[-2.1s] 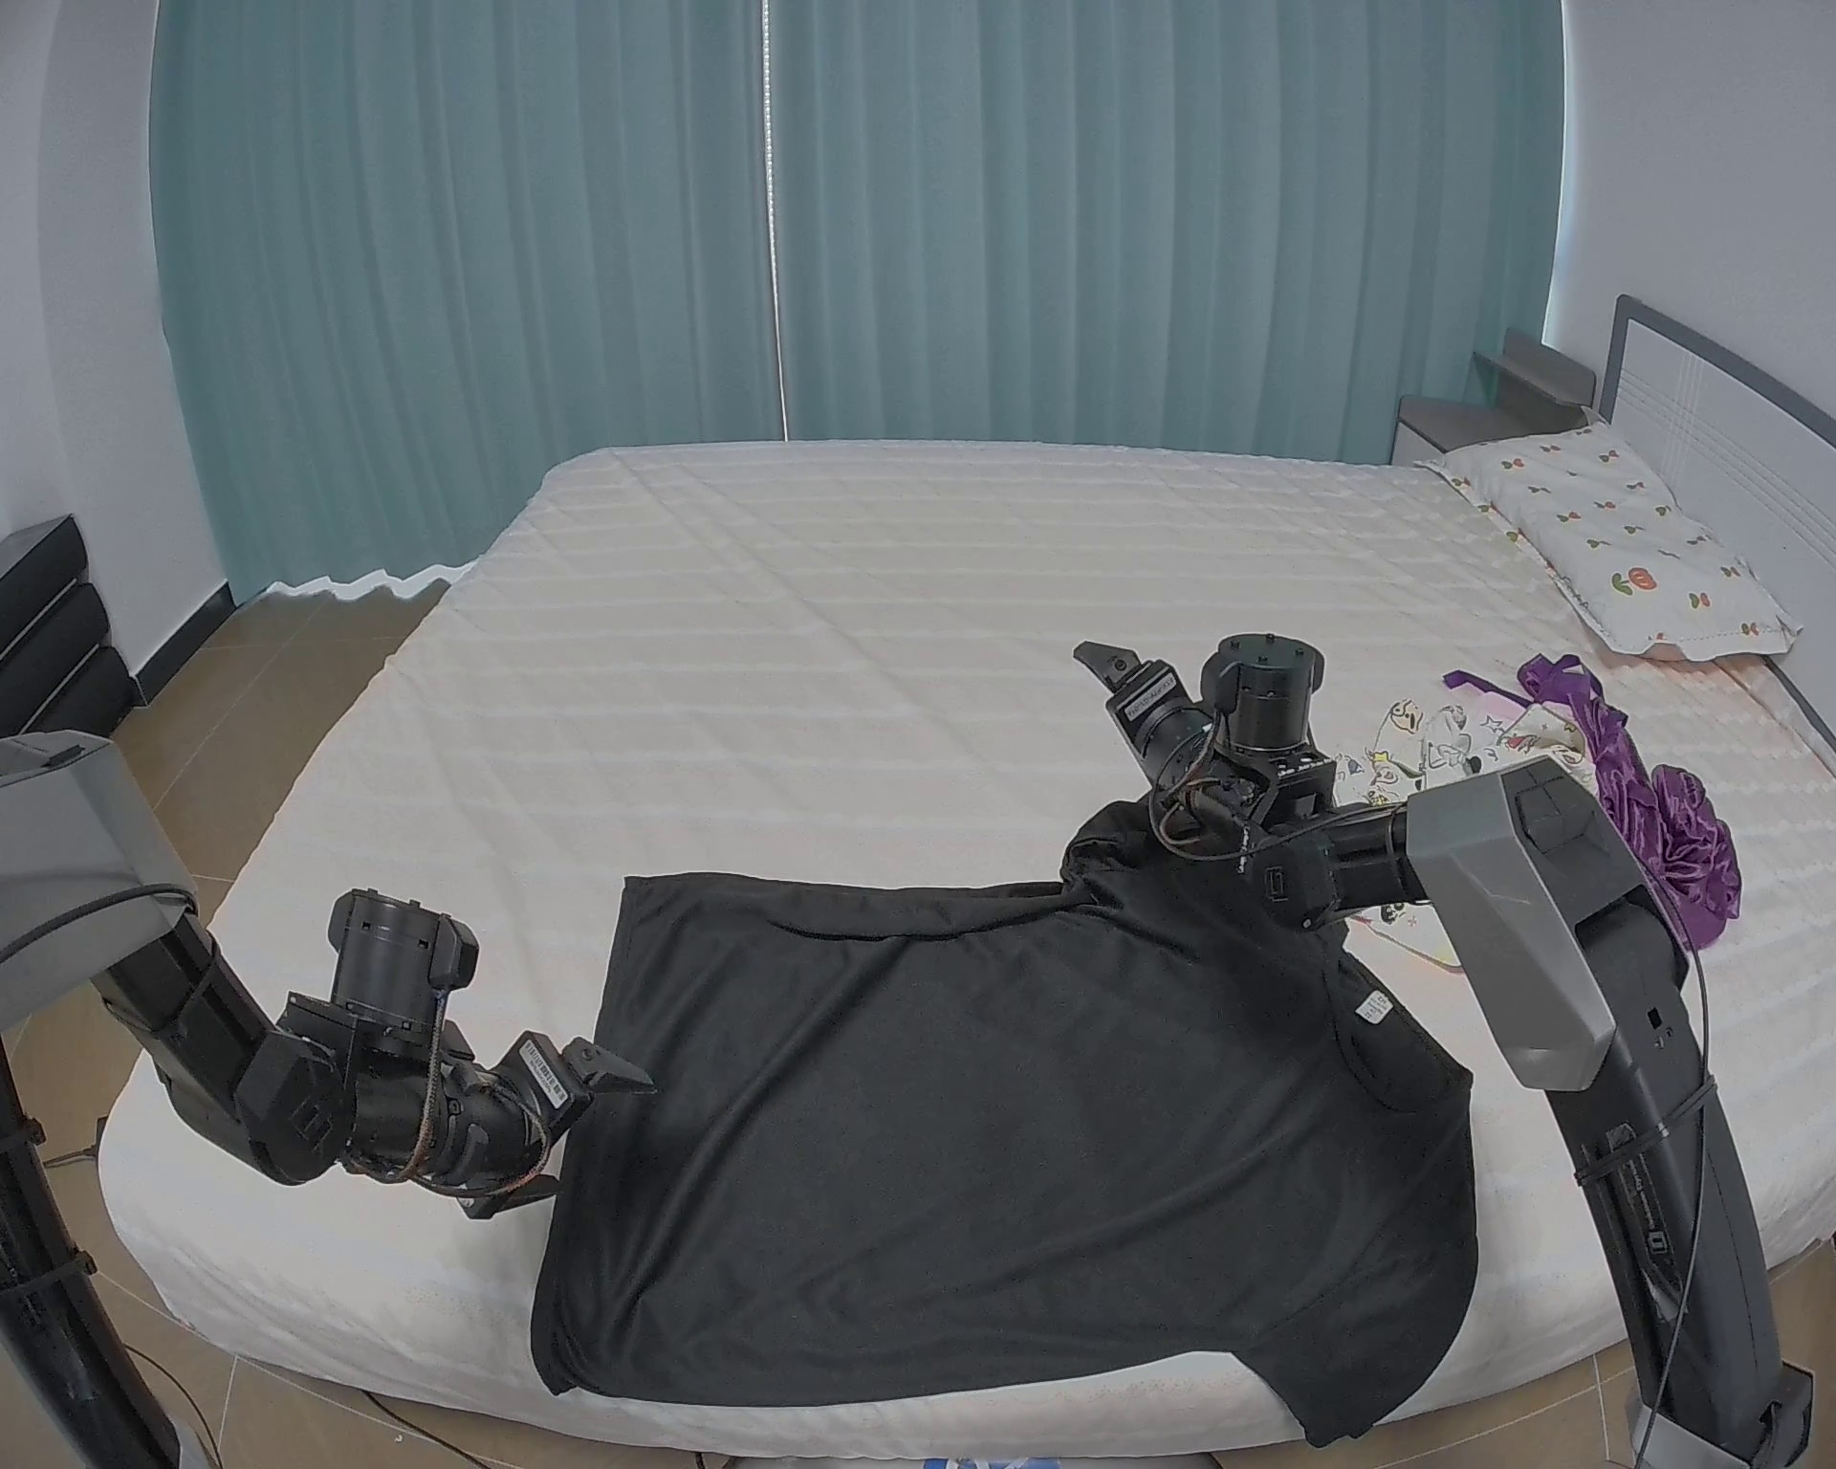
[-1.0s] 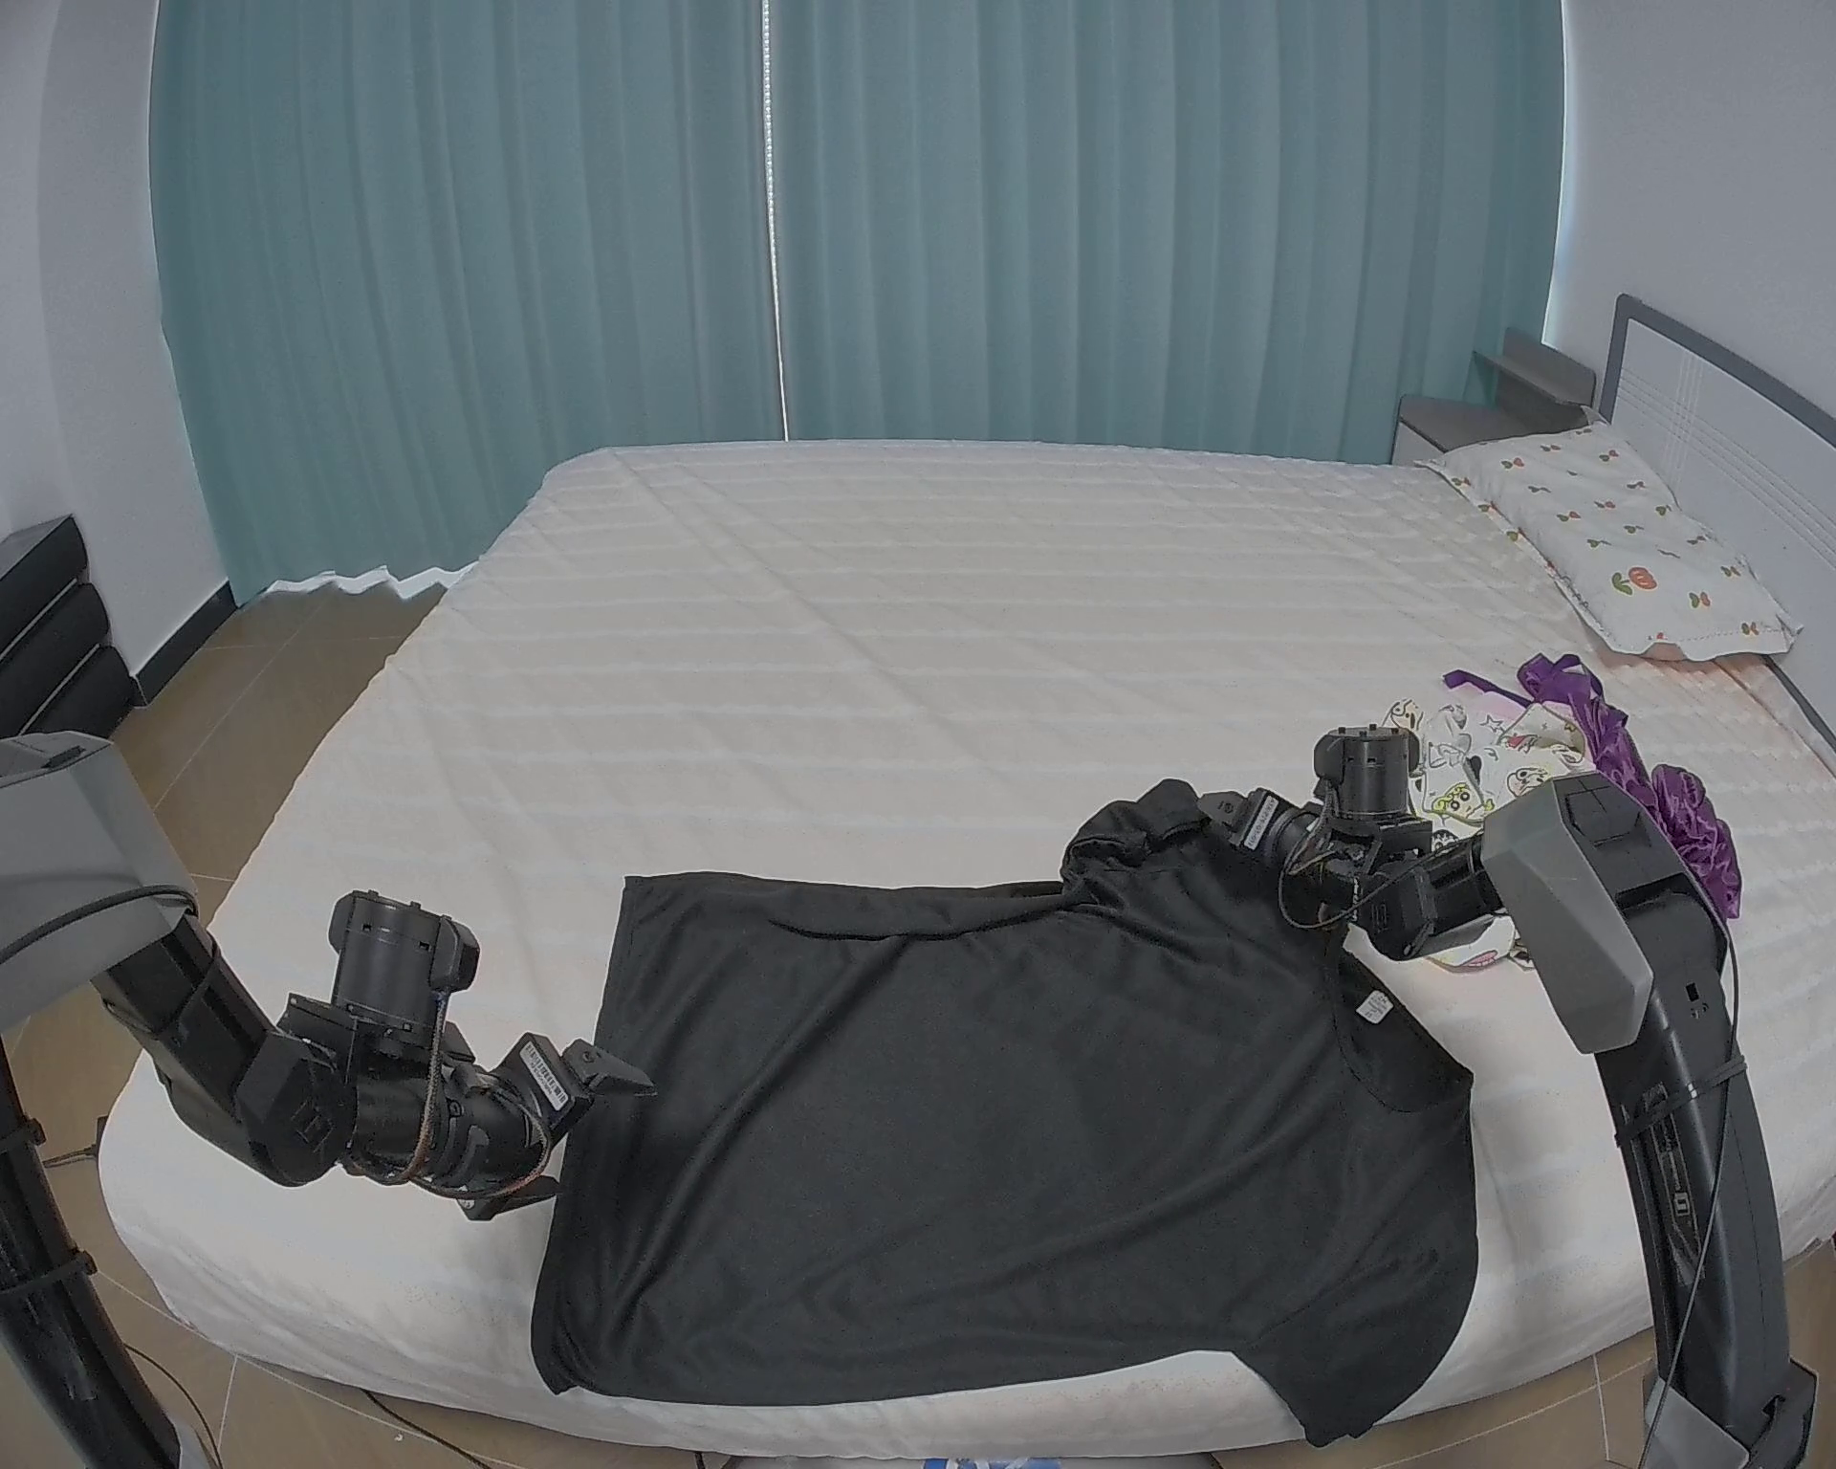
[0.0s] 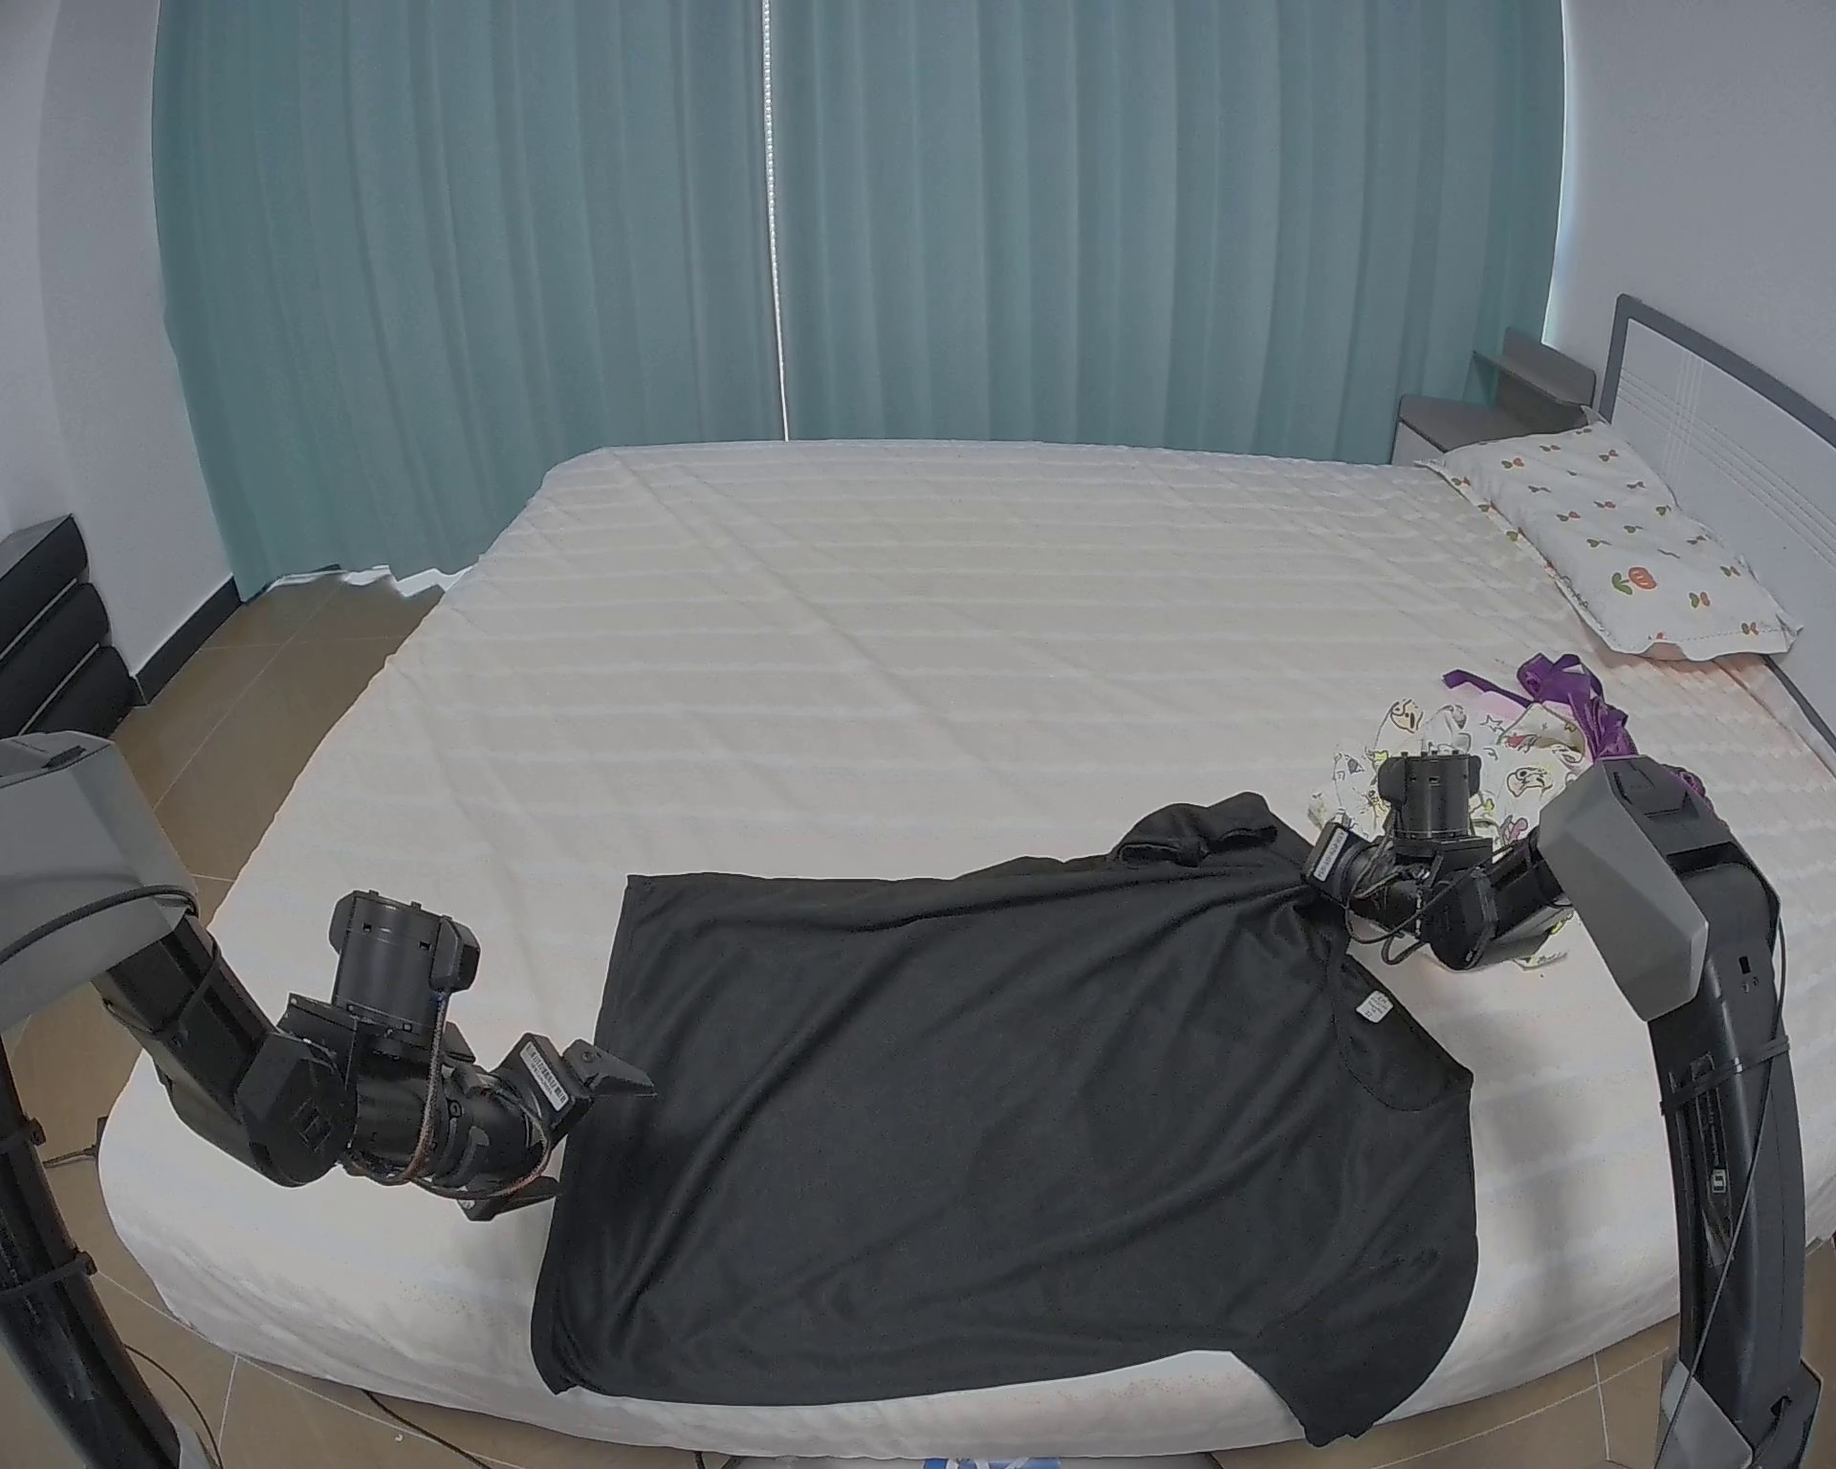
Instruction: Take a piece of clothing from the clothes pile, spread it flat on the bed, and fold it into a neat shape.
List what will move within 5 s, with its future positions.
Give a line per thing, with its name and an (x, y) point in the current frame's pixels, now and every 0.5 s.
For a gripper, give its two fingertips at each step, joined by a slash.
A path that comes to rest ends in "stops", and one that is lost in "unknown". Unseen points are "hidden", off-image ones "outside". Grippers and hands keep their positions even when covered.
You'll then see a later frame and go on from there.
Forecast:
robot's right gripper: (1324, 860)/(1328, 862) (1287, 790)/(1368, 848) (1194, 741)/(1263, 825) (1174, 770)/(1239, 853) (1180, 639)/(1219, 730) (1171, 660)/(1225, 744) (1168, 594)/(1215, 688) (1166, 730)/(1233, 809) (1157, 755)/(1224, 838) (1199, 572)/(1239, 666) (1218, 693)/(1274, 781)

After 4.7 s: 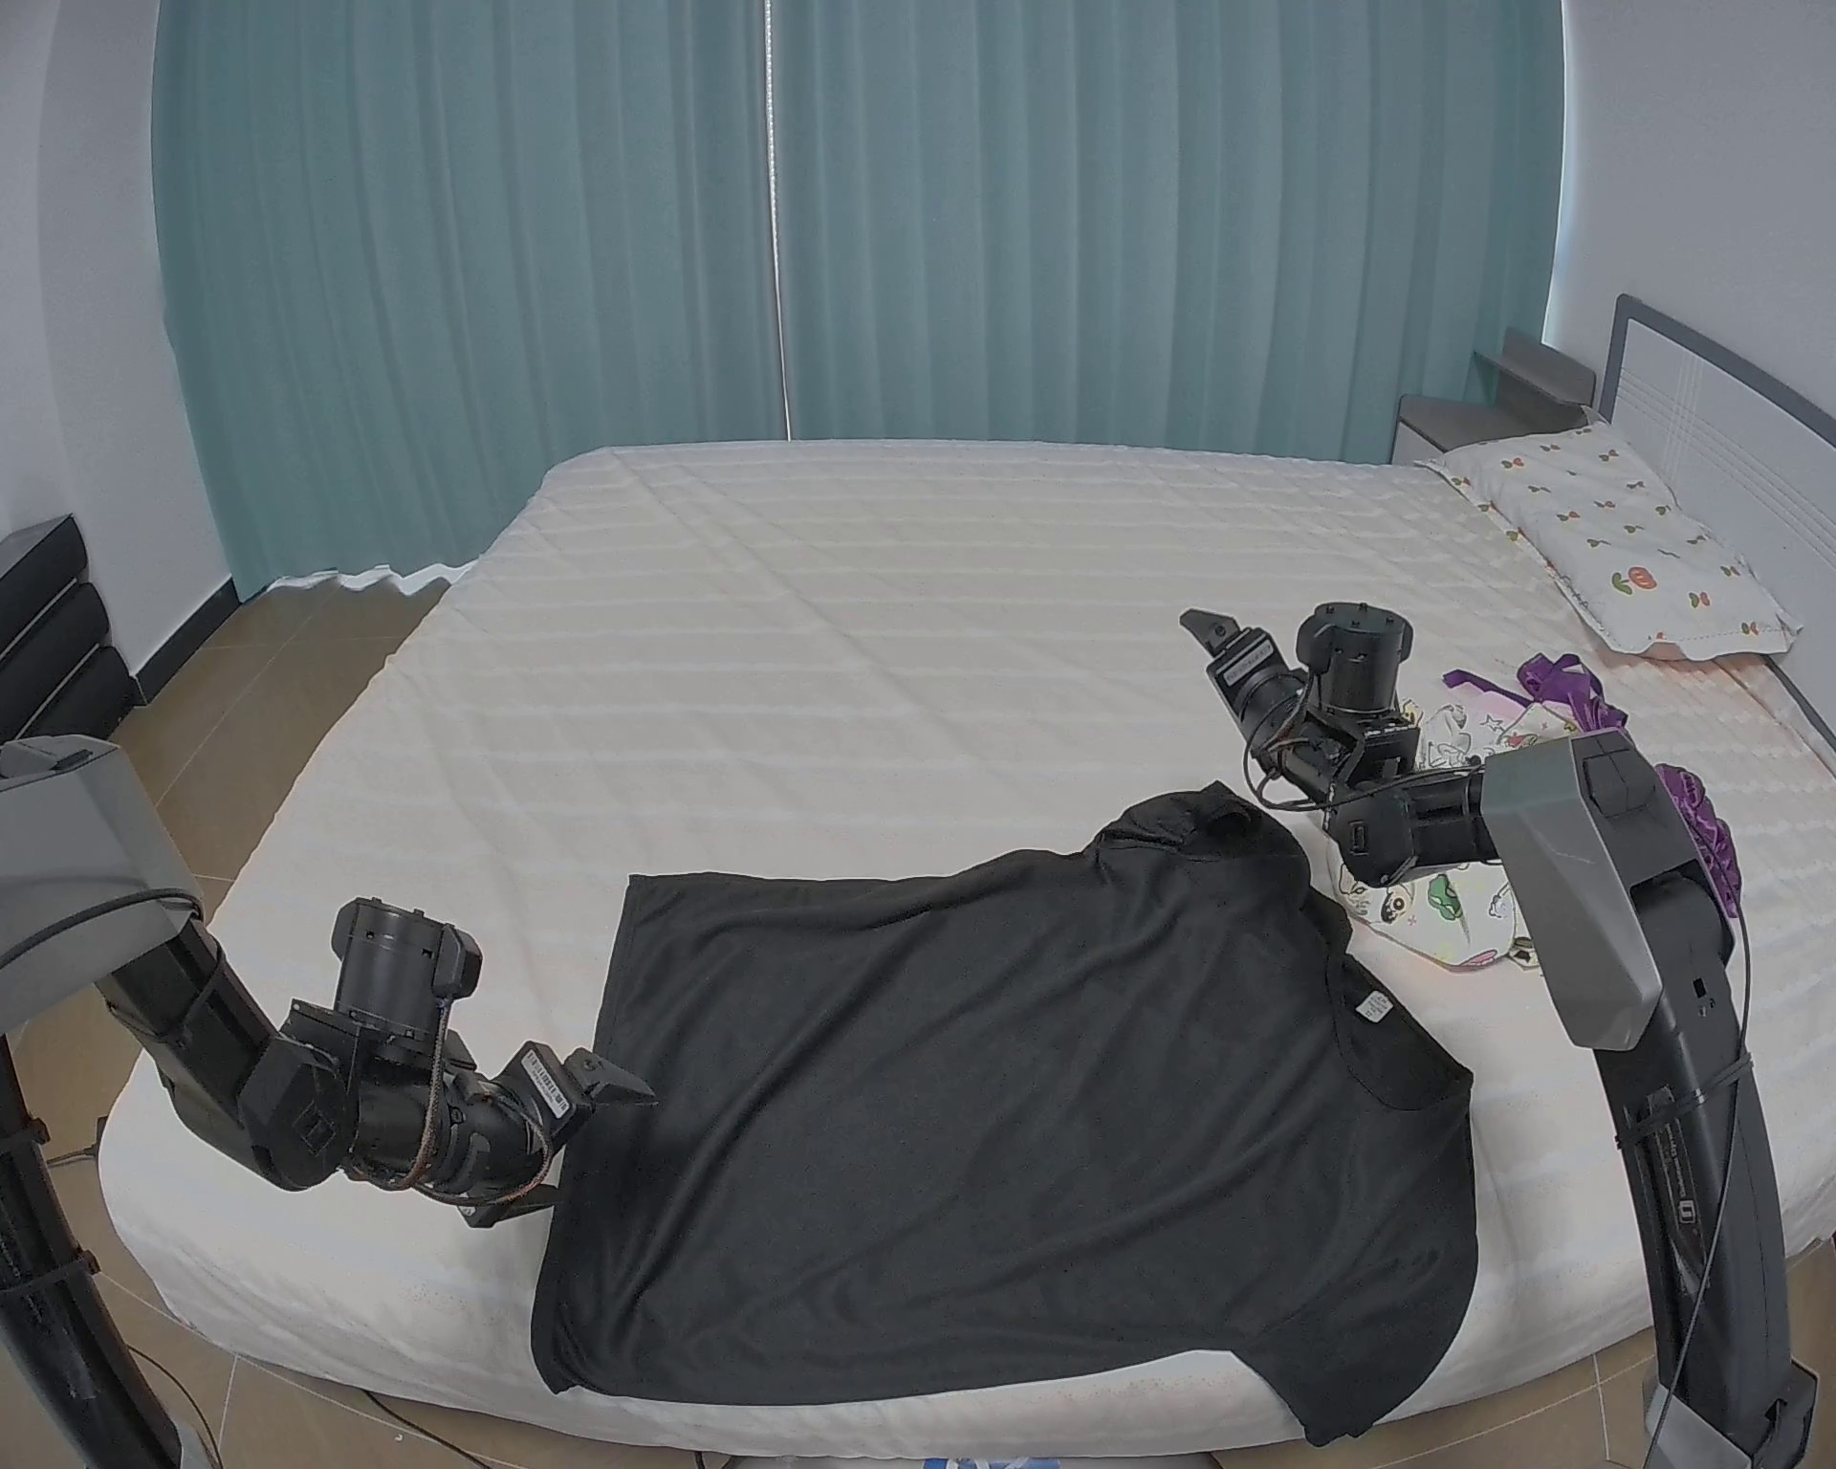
black T-shirt: (1036, 1119) (1036, 1118) (1036, 1117) (1036, 1117) (1035, 1115) (1032, 1085) (1026, 1007) (1018, 964) stops
robot's left gripper: (563, 1192)/(650, 1096) (562, 1190)/(650, 1095) (563, 1191)/(651, 1095) (564, 1196)/(652, 1101) (565, 1188)/(651, 1093) (564, 1186)/(652, 1091) (560, 1234)/(654, 1147) (562, 1187)/(660, 1122) (586, 1207)/(689, 1151) (612, 1168)/(656, 1142) (596, 1143)/(602, 1140)
robot's right gripper: (1202, 628)/(1254, 717) (1220, 711)/(1276, 799) (1202, 759)/(1261, 845) (1209, 596)/(1250, 684) (1237, 676)/(1291, 762) (1279, 785)/(1344, 875) (1353, 951)/(1417, 1035) (1379, 992)/(1437, 1072) (1375, 1007)/(1433, 1086) (1373, 1008)/(1431, 1087) (1359, 1018)/(1421, 1092)

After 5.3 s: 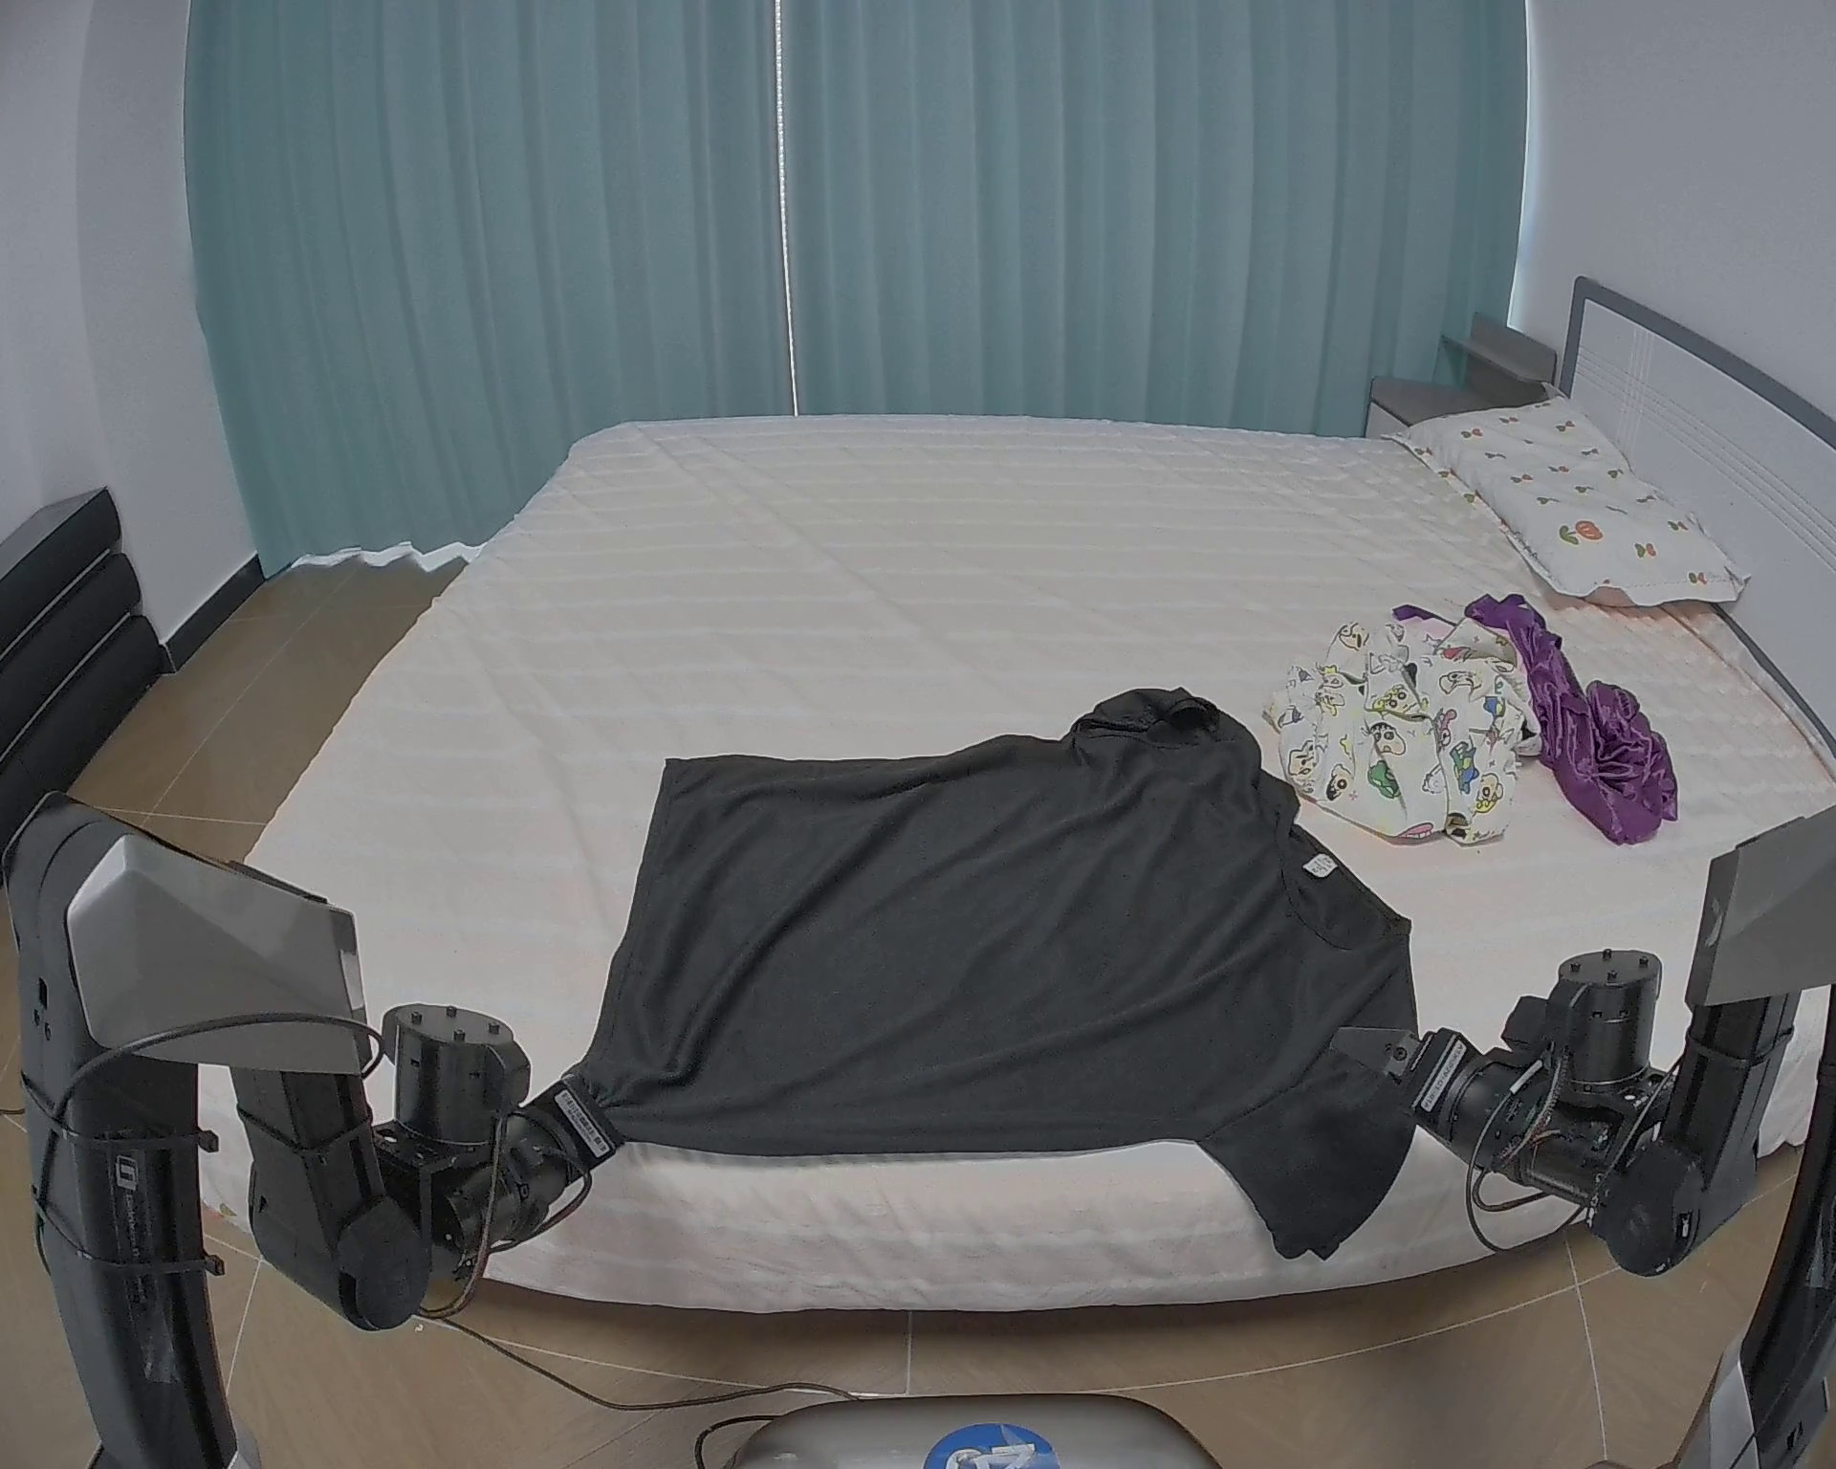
robot's right gripper: (1340, 1028)/(1415, 1089) (1348, 969)/(1416, 1036) (1385, 994)/(1447, 1053) (1370, 1015)/(1414, 1055) (1407, 989)/(1411, 994) (1395, 907)/(1402, 914) (1350, 909)/(1414, 976) (1310, 985)/(1374, 1042) (1384, 1000)/(1387, 1004) (1405, 970)/(1408, 974) (1361, 969)/(1420, 1024)

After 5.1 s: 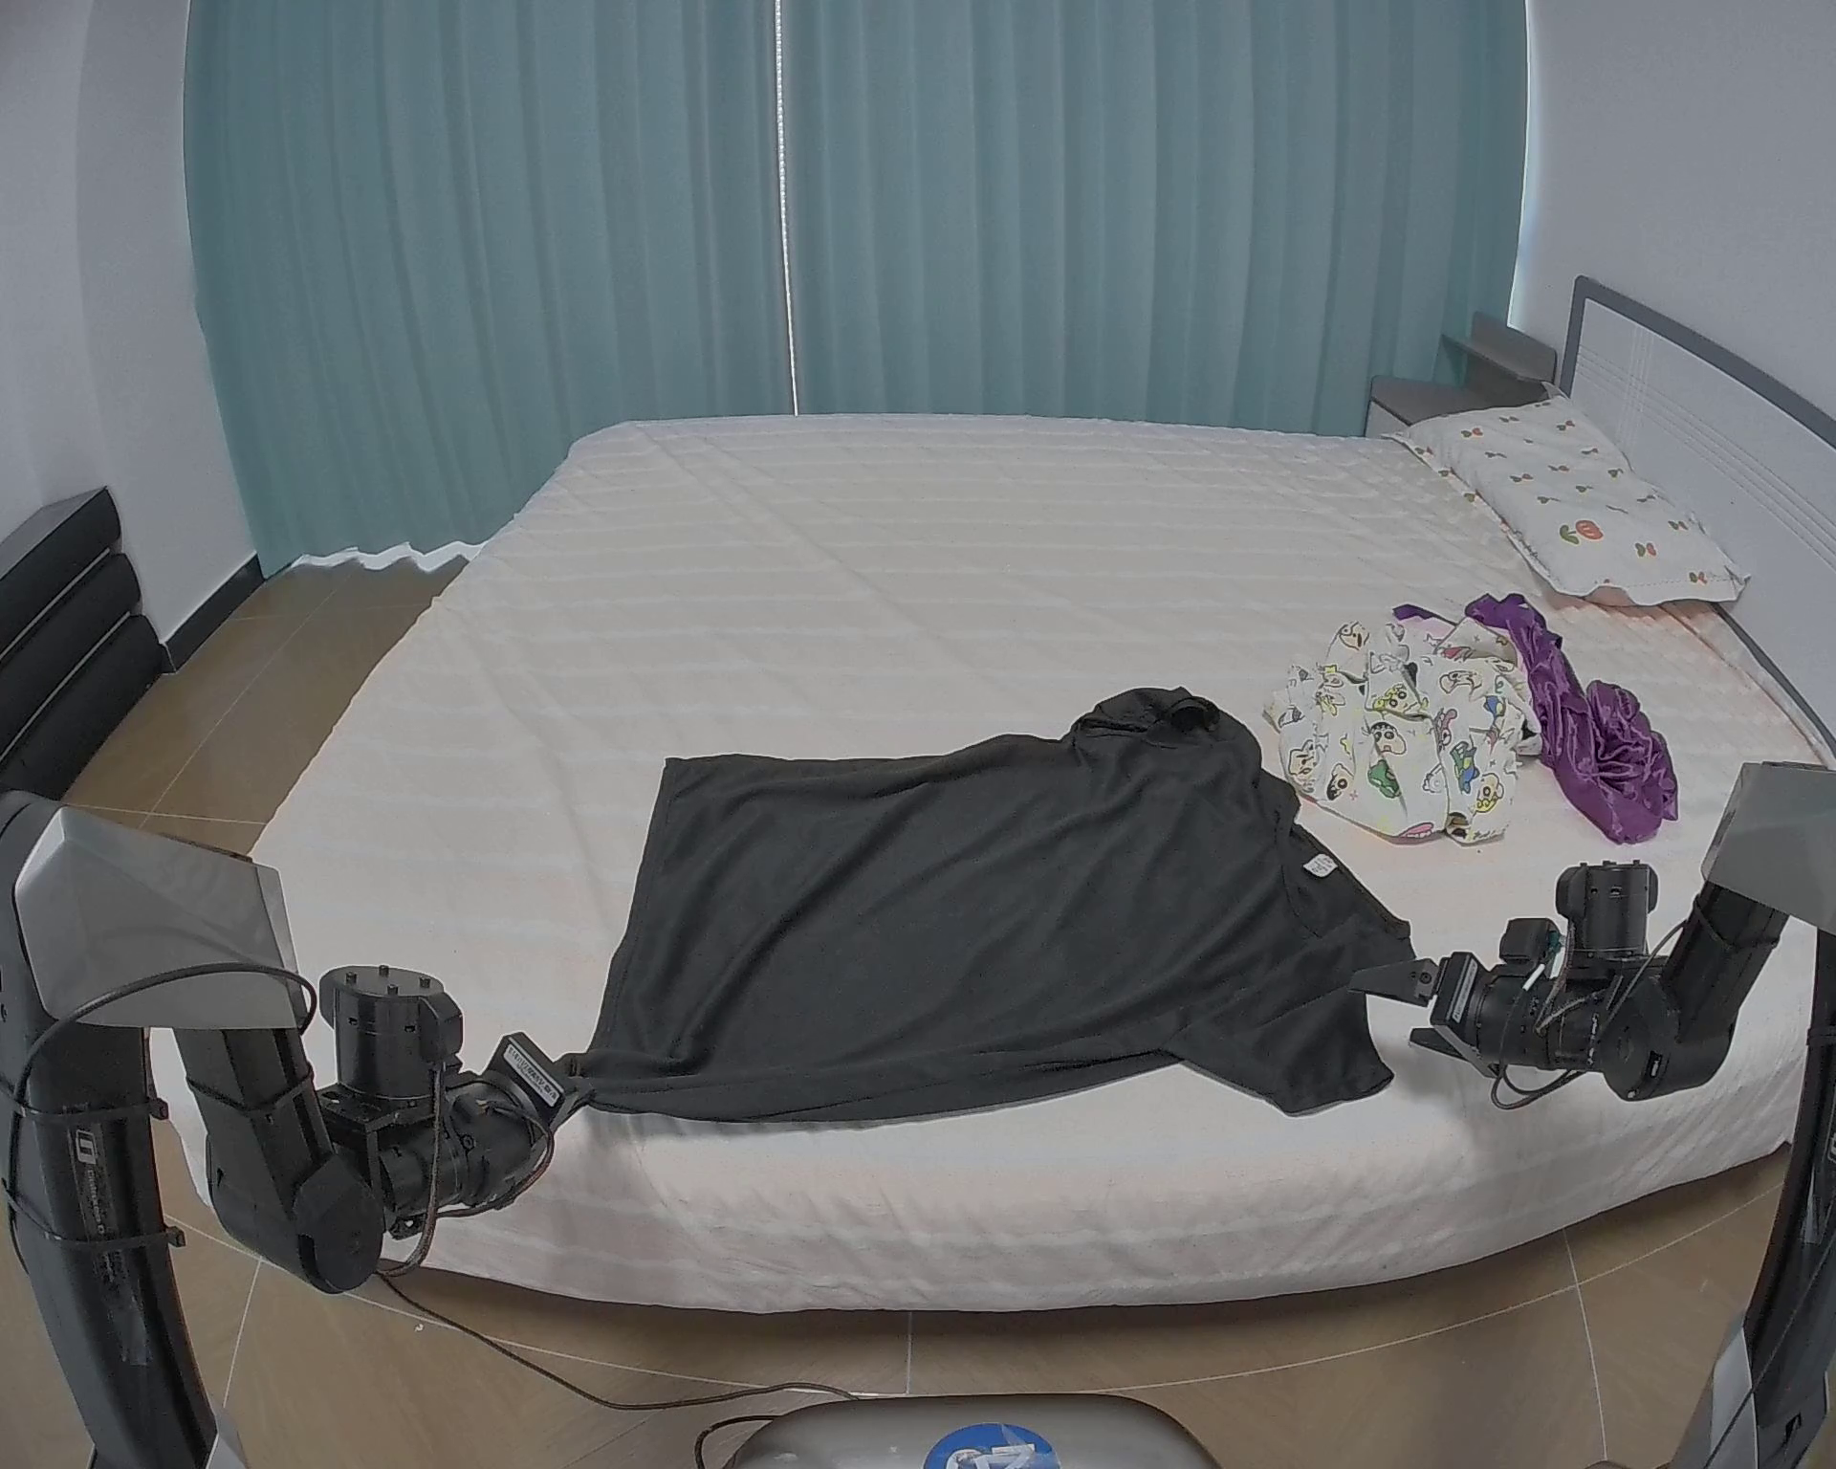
black T-shirt: (1015, 924) (1015, 924) (1015, 924) (1015, 924) (1024, 933) (1033, 939) (1032, 959) (1027, 966) (1023, 959) (1018, 952) (1015, 935)
robot's left gripper: (583, 1092)/(587, 1086) (583, 1092)/(587, 1086) (583, 1092)/(587, 1086) (583, 1091)/(587, 1084) (577, 1071)/(581, 1065) (563, 1051)/(567, 1045) (561, 1114)/(567, 1111) (575, 1195)/(582, 1193) (600, 1185)/(608, 1183) (586, 1048)/(592, 1044) (574, 1034)/(580, 1029)
robot's right gripper: (1359, 978)/(1416, 1027) (1337, 1017)/(1397, 1061) (1329, 1044)/(1359, 1063) (1369, 1057)/(1373, 1060) (1439, 1109)/(1443, 1112) (1488, 1152)/(1493, 1156) (1513, 1155)/(1517, 1158) (1520, 1187)/(1524, 1189) (1517, 1091)/(1522, 1093) (1484, 952)/(1489, 954) (1477, 911)/(1481, 914)

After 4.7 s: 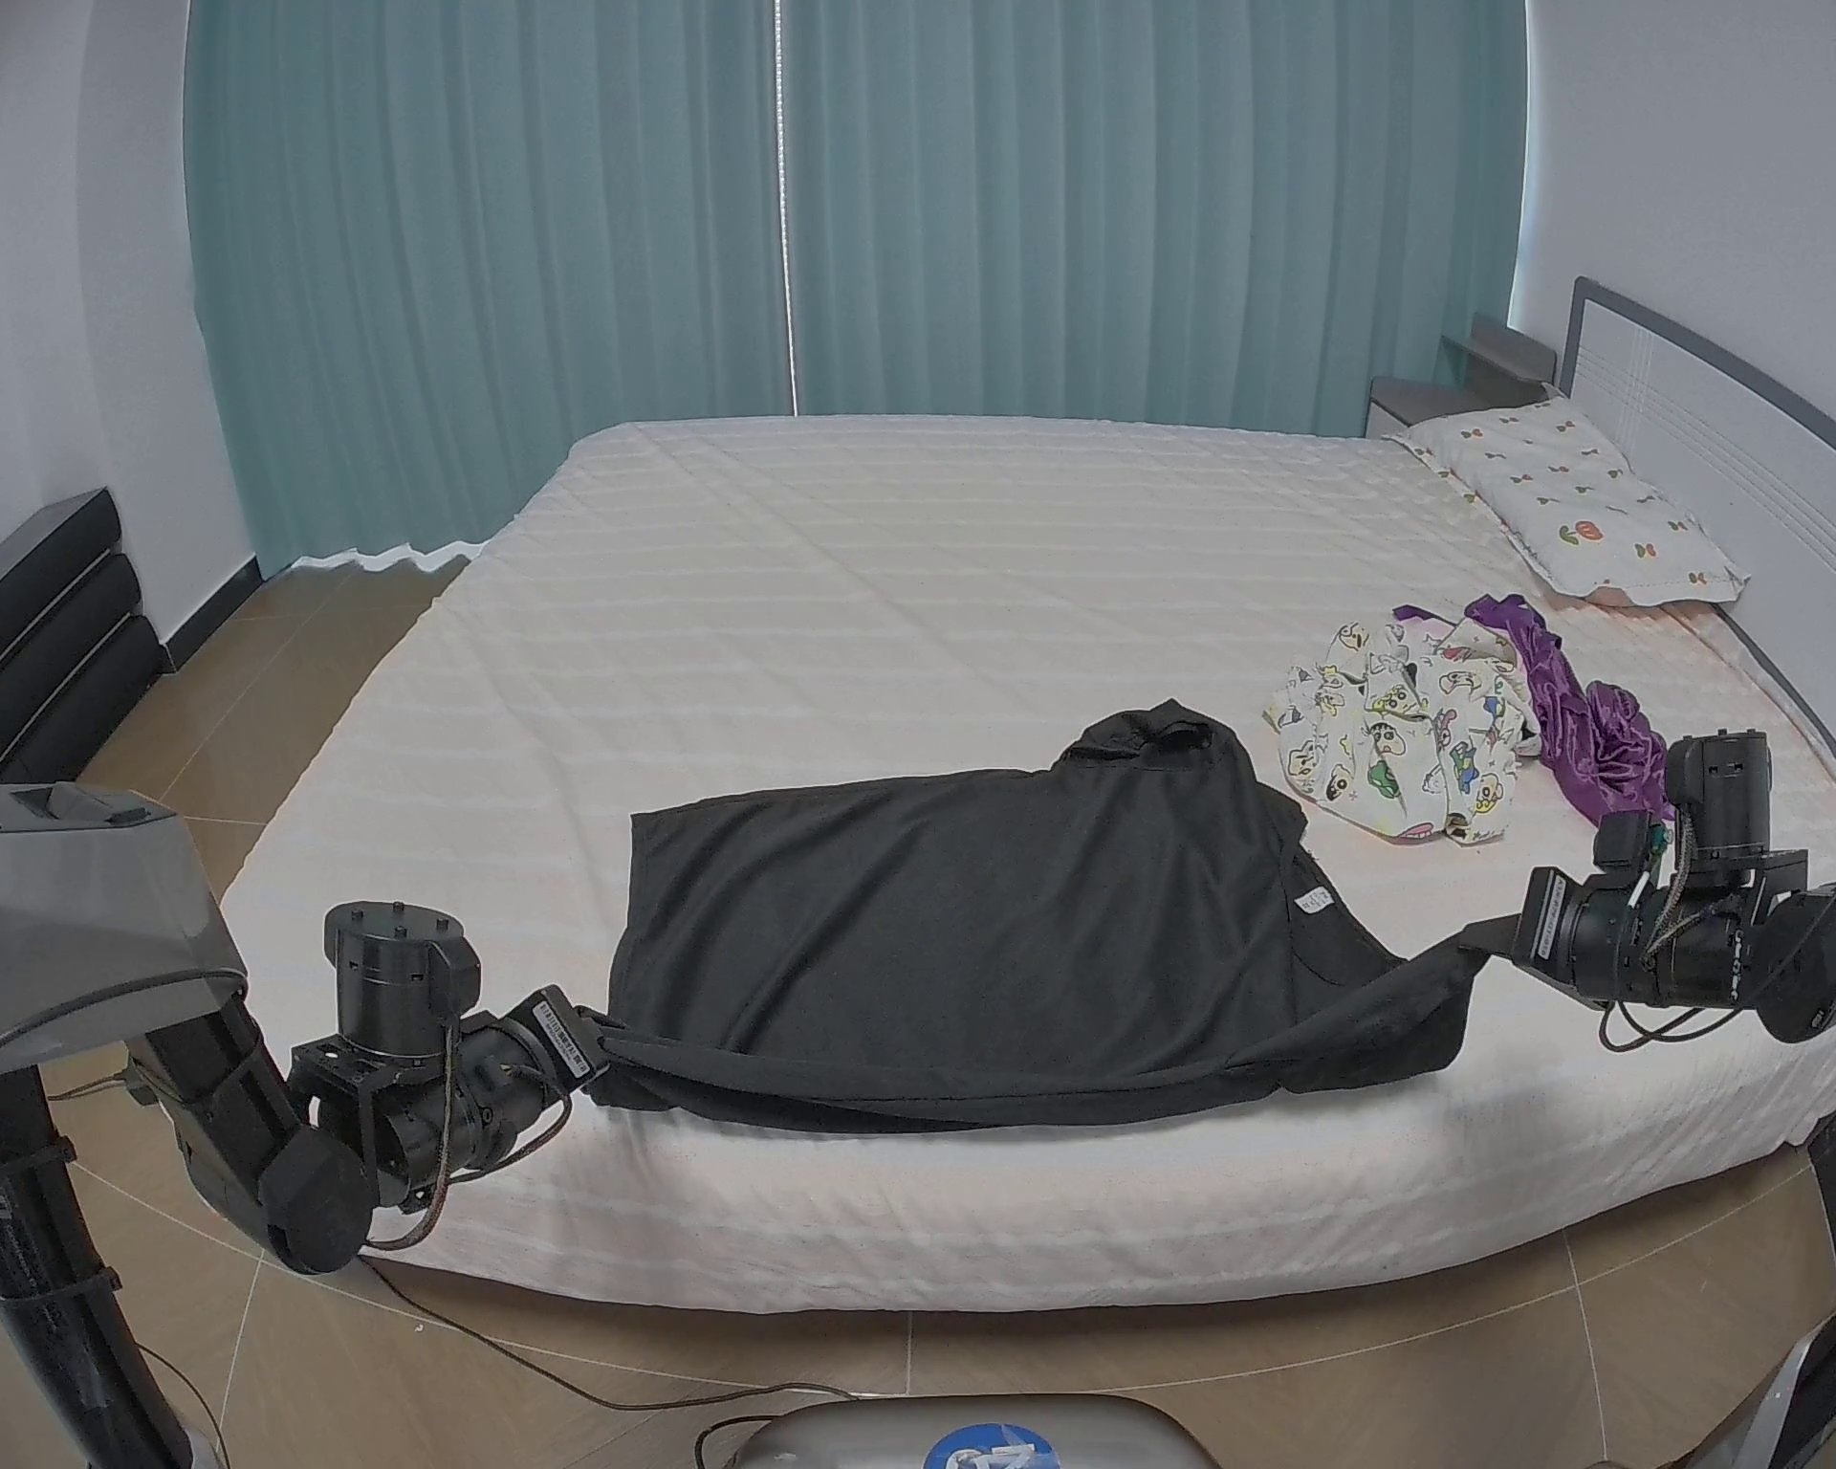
robot's left gripper: (583, 1031)/(589, 1027) (572, 1036)/(578, 1031) (585, 1037)/(591, 1032) (586, 1044)/(592, 1039) (583, 1048)/(589, 1042) (588, 1028)/(594, 1022) (586, 985)/(591, 980) (605, 973)/(610, 968) (632, 980)/(637, 975) (602, 1017)/(662, 957) (533, 1039)/(613, 949)
robot's right gripper: (1468, 927)/(1473, 930) (1496, 902)/(1500, 906) (1517, 920)/(1520, 924) (1520, 920)/(1524, 924) (1514, 929)/(1518, 933) (1507, 897)/(1511, 901) (1471, 847)/(1475, 851) (1430, 825)/(1434, 829) (1388, 840)/(1393, 843) (1378, 858)/(1382, 861) (1394, 943)/(1399, 946)

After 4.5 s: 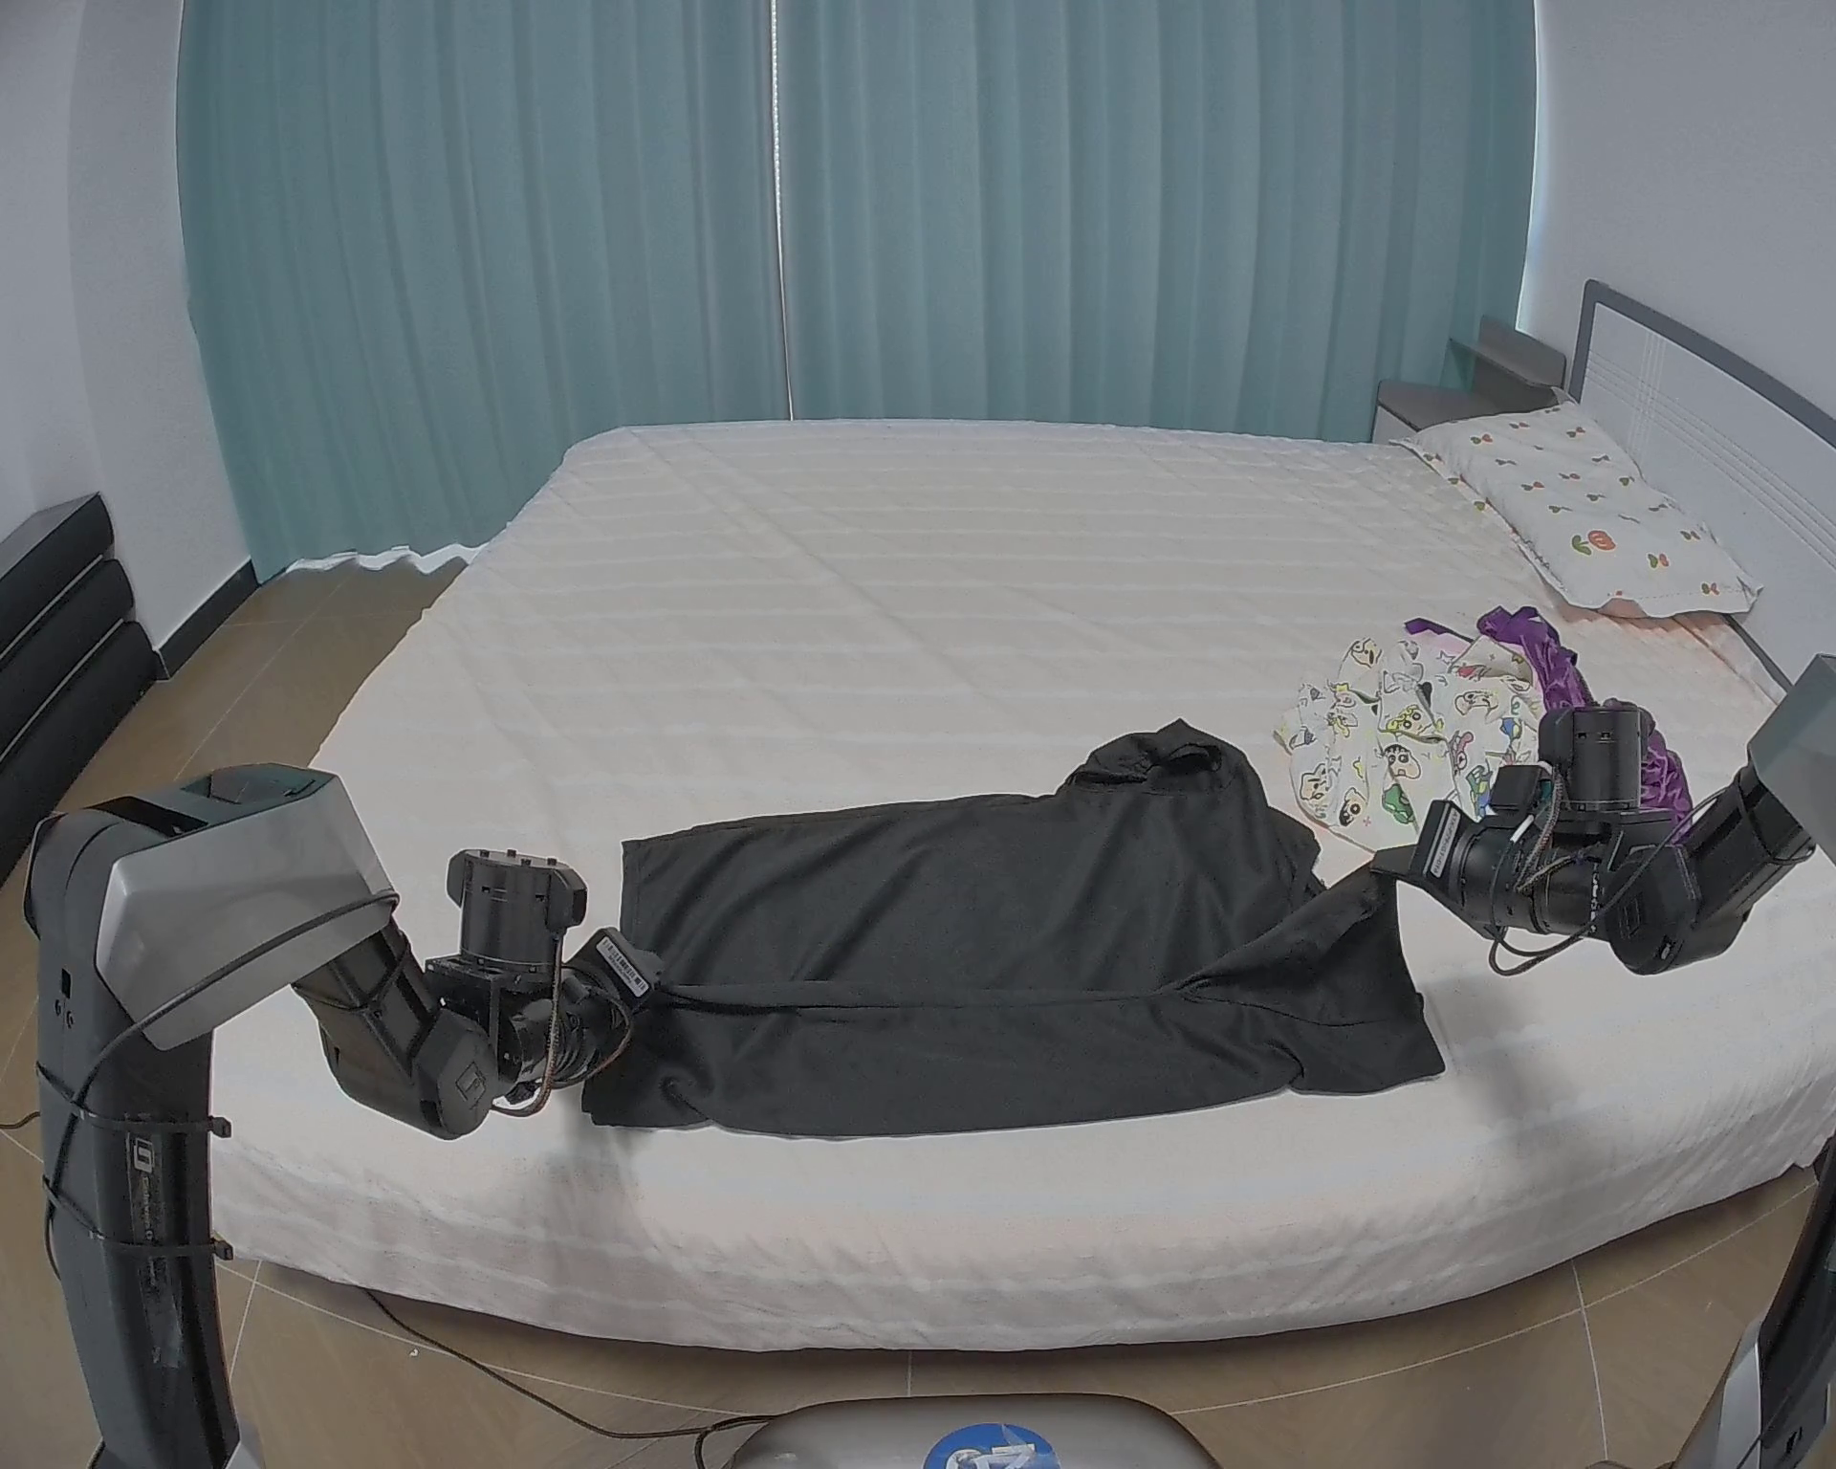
black T-shirt: (1018, 958) (1018, 966) (1018, 975) (1019, 988) (1021, 1014) (1021, 1019) (1022, 1039) (1024, 1071) stops
robot's left gripper: (602, 1017)/(662, 957) (533, 1039)/(613, 949) (543, 1099)/(615, 995) (548, 1105)/(620, 1000) (550, 1111)/(622, 1008) (561, 1101)/(630, 1001) (568, 1116)/(638, 1018) (616, 1149)/(698, 1058) (621, 1159)/(715, 1079) (589, 1097)/(677, 1016) (565, 1094)/(643, 1005)
robot's right gripper: (1378, 858)/(1382, 861) (1394, 943)/(1399, 946) (1368, 1015)/(1448, 1044) (1379, 946)/(1462, 1005) (1377, 966)/(1457, 1027) (1364, 1000)/(1441, 1060) (1359, 1018)/(1438, 1074) (1357, 1023)/(1437, 1078) stops

